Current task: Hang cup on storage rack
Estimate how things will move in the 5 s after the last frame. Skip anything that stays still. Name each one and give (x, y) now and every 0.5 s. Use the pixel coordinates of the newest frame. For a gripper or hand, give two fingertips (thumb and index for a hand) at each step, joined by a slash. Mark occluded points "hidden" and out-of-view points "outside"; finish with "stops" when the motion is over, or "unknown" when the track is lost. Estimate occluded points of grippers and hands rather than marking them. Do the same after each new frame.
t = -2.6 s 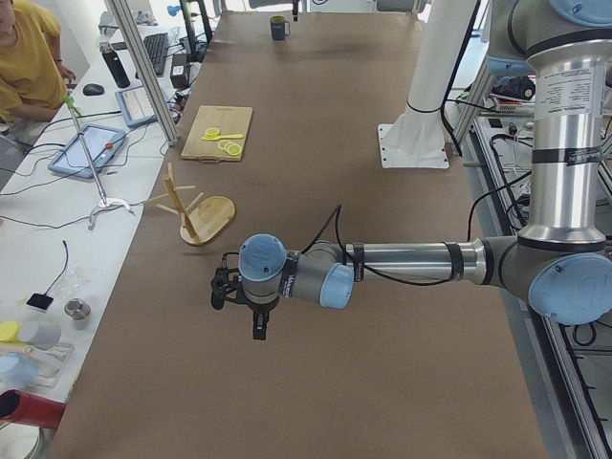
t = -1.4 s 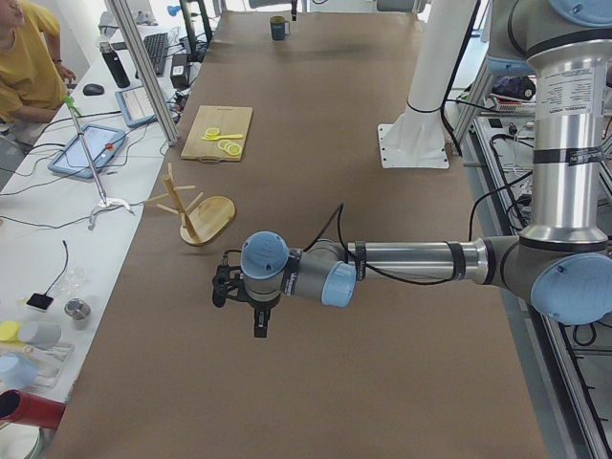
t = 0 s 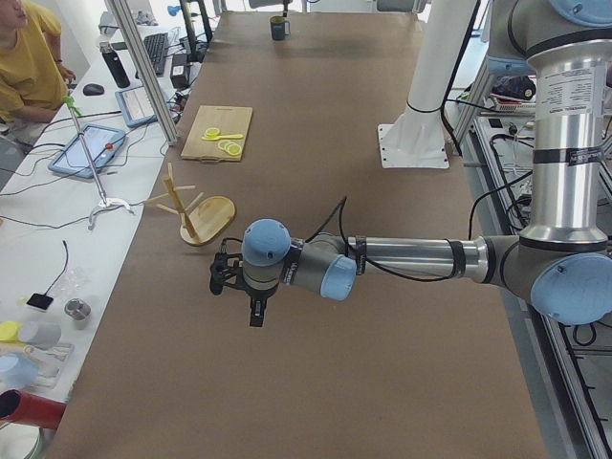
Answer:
robot's left gripper: (257, 317)/(261, 283) (255, 311)/(258, 277) (254, 307)/(256, 273) (253, 306)/(255, 272) stops
robot's right gripper: (285, 17)/(285, 9) (278, 18)/(278, 10) (281, 19)/(281, 11) (281, 20)/(282, 13) (281, 20)/(282, 14) (283, 21)/(284, 15) (283, 21)/(284, 16) (282, 21)/(284, 17) (282, 22)/(284, 18) (283, 23)/(284, 21) (275, 24)/(275, 24)

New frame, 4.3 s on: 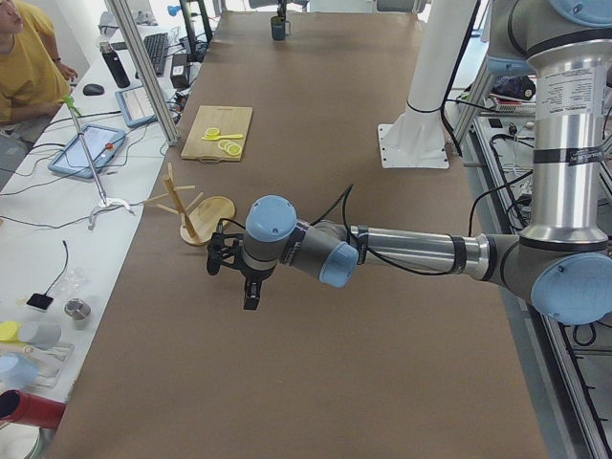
dark blue mug: (279, 28) (275, 30) (274, 46) (285, 79) (295, 107) (305, 119) (315, 131) (312, 132) (311, 134) stops
hand on the left: (57, 105)/(62, 109) (55, 107)/(59, 112) (51, 111)/(55, 116) (48, 115)/(52, 121) (45, 118)/(49, 124) (46, 116)/(50, 122) (47, 114)/(52, 120) (54, 107)/(59, 112) (57, 106)/(62, 110) stops
robot's left gripper: (248, 302)/(252, 268) (250, 302)/(254, 268) (252, 302)/(256, 268) (251, 303)/(255, 269) (251, 303)/(255, 269) (253, 299)/(257, 265) (255, 298)/(259, 264) (261, 296)/(265, 262) (266, 294)/(269, 260) (266, 293)/(269, 259) (253, 266)/(255, 233)
robot's right gripper: (283, 23)/(284, 20) (279, 22)/(279, 22) (270, 37)/(270, 37) (283, 74)/(284, 73) (302, 104)/(303, 104) (313, 118)/(314, 118) (323, 126)/(324, 126) (321, 128)/(322, 128) (320, 134)/(321, 134) (315, 128)/(325, 128) (299, 90)/(319, 89)

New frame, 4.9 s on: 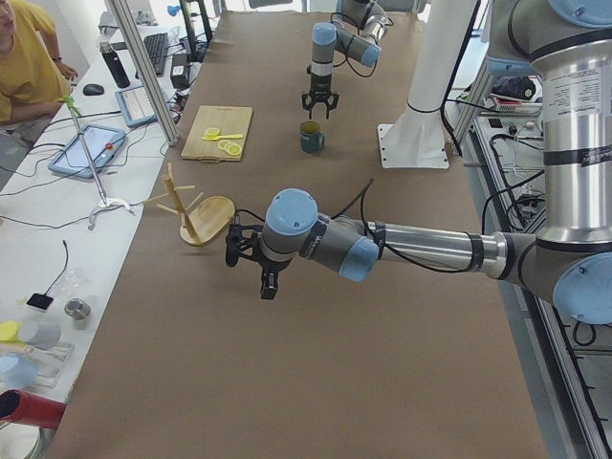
dark blue mug: (311, 137) (311, 137) (311, 137) (311, 137) (311, 137) (311, 137) (311, 137) (311, 137) (308, 135) (303, 132) (293, 131)
robot's left gripper: (257, 277)/(259, 243) (252, 222)/(258, 193) (276, 176)/(289, 154) (299, 164)/(312, 147) (312, 148)/(323, 134) (323, 139)/(333, 127) (323, 142)/(332, 131) (320, 143)/(329, 133) (321, 142)/(327, 136) (319, 140)/(321, 137) (307, 133)/(309, 130)
robot's right gripper: (303, 99)/(323, 99) (292, 71)/(308, 66) (293, 59)/(301, 49) (292, 50)/(295, 39) (291, 41)/(292, 31) stops

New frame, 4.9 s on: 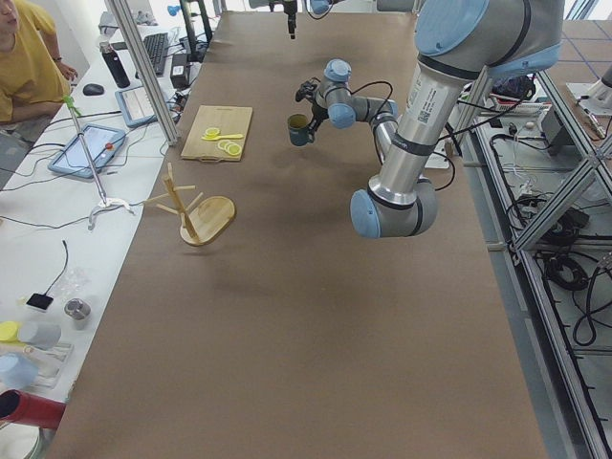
dark blue mug: (299, 130) (275, 136) (250, 141) (227, 145) (210, 143) (196, 142) (185, 143) (178, 146) (172, 147) (171, 148) (172, 153)
robot's left gripper: (311, 134)/(313, 131) (289, 140)/(290, 136) (263, 144)/(263, 139) (241, 139)/(238, 134) (220, 133)/(216, 128) (209, 133)/(205, 129) (204, 135)/(200, 130) (198, 135)/(194, 131) (191, 138)/(187, 134) (189, 138)/(185, 134) (188, 143)/(184, 138)

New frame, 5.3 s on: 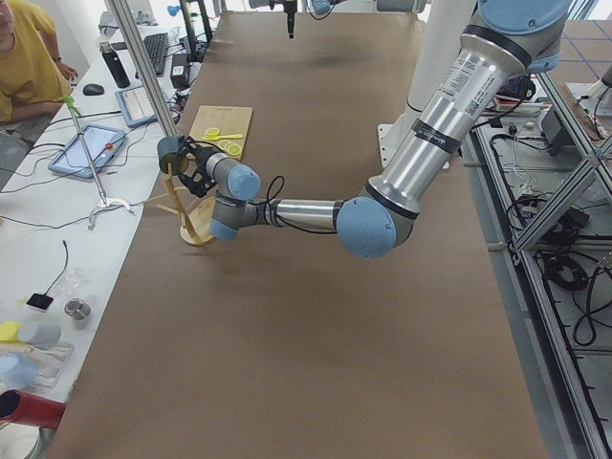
dark blue mug: (172, 156) (173, 159) (176, 166) (174, 170) (170, 173) (167, 176) stops
robot's left gripper: (191, 148)/(187, 144) (191, 152)/(187, 148) (194, 160)/(189, 156) (194, 163)/(189, 159) (193, 165)/(188, 161) (195, 170)/(187, 164) (203, 179)/(181, 163) (207, 190)/(188, 168) (196, 218)/(189, 188) (170, 261)/(176, 228) (166, 308)/(181, 277)
robot's right gripper: (291, 38)/(292, 28) (291, 38)/(291, 27) (291, 38)/(291, 27) (291, 38)/(291, 27) (290, 38)/(291, 27) (290, 37)/(290, 26) (290, 36)/(290, 26) (289, 36)/(289, 25) (288, 33)/(288, 23) (288, 31)/(288, 21) (286, 24)/(286, 14)

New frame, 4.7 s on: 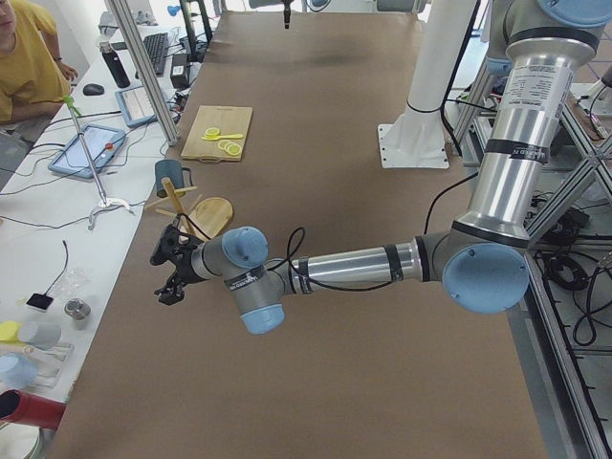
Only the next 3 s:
hand on the left: (59, 104)/(64, 108) (59, 104)/(64, 108) (59, 104)/(64, 107) (56, 100)/(60, 104) (48, 90)/(52, 95) (52, 92)/(56, 96) (56, 93)/(61, 97)
robot's left gripper: (160, 289)/(174, 257) (181, 309)/(194, 278) (220, 307)/(228, 275) (241, 320)/(248, 287) (248, 323)/(255, 290) (258, 329)/(262, 296) (264, 331)/(267, 298)
robot's right gripper: (287, 29)/(287, 19) (287, 19)/(287, 9) (291, 17)/(291, 7) stops

